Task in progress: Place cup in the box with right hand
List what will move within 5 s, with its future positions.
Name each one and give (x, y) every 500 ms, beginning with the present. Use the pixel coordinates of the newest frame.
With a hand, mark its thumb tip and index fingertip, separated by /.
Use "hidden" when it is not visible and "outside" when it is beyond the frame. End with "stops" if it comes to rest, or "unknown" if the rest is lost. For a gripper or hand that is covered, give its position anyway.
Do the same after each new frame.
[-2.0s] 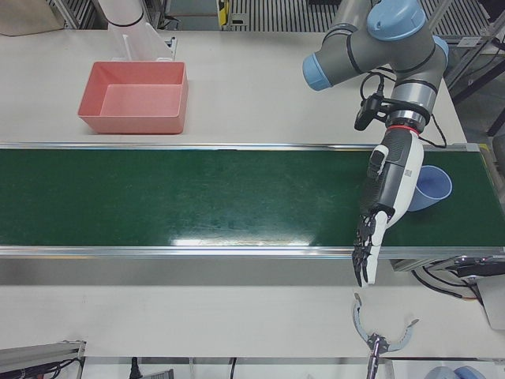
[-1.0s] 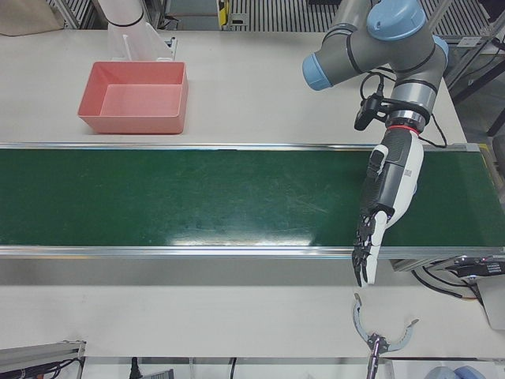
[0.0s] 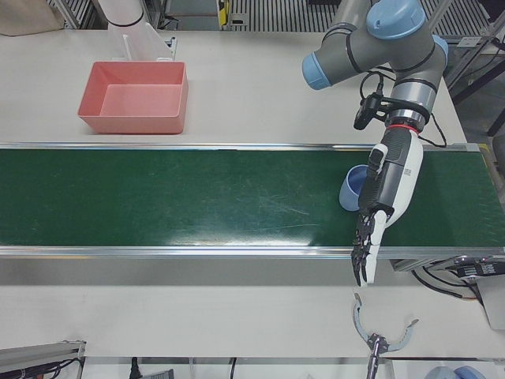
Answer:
blue plastic cup: (361, 187) (346, 187) (330, 186) (313, 186) (295, 186) (279, 186) (262, 186) (246, 186) (230, 186) (213, 186) (196, 186)

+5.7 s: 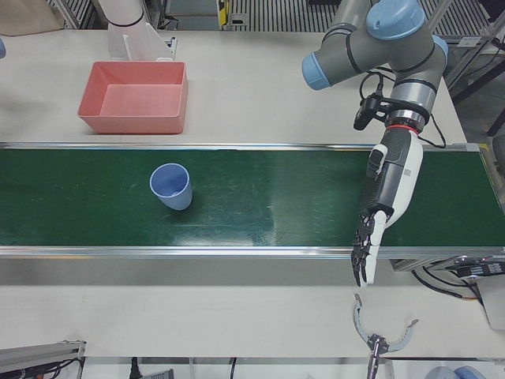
blue plastic cup: (171, 186) (156, 186) (140, 186) (124, 186) (107, 186) (91, 186) (74, 186) (57, 186) (42, 185) (26, 185) (13, 185)

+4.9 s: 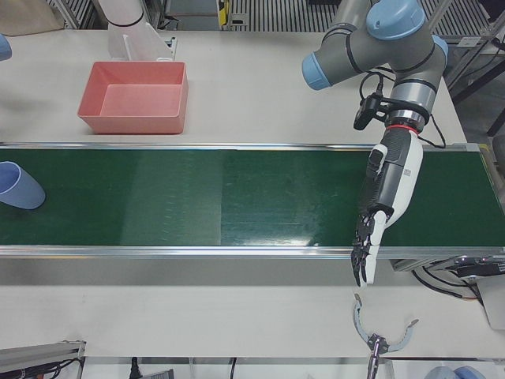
blue plastic cup: (14, 185) (8, 185) (1, 185) hidden hidden hidden hidden hidden hidden (14, 75) (70, 62)
left robot hand: outside outside outside outside outside outside outside outside outside (15, 49)/(18, 87) (64, 43)/(81, 76)

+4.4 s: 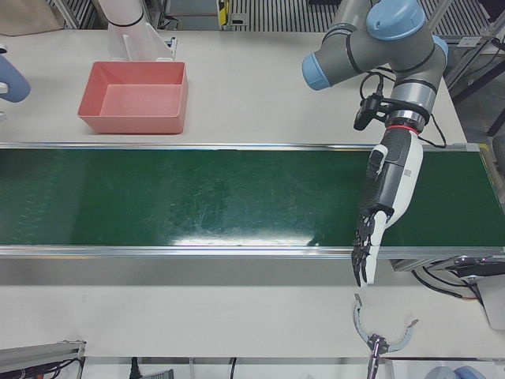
blue plastic cup: (4, 77) (60, 65) (111, 54) (113, 61) (114, 70) (113, 81) (113, 93) (113, 98) stops
left robot hand: (6, 50)/(7, 88) (56, 44)/(70, 78) (101, 39)/(128, 68) (106, 39)/(130, 74) (109, 39)/(132, 77) outside outside outside outside outside outside

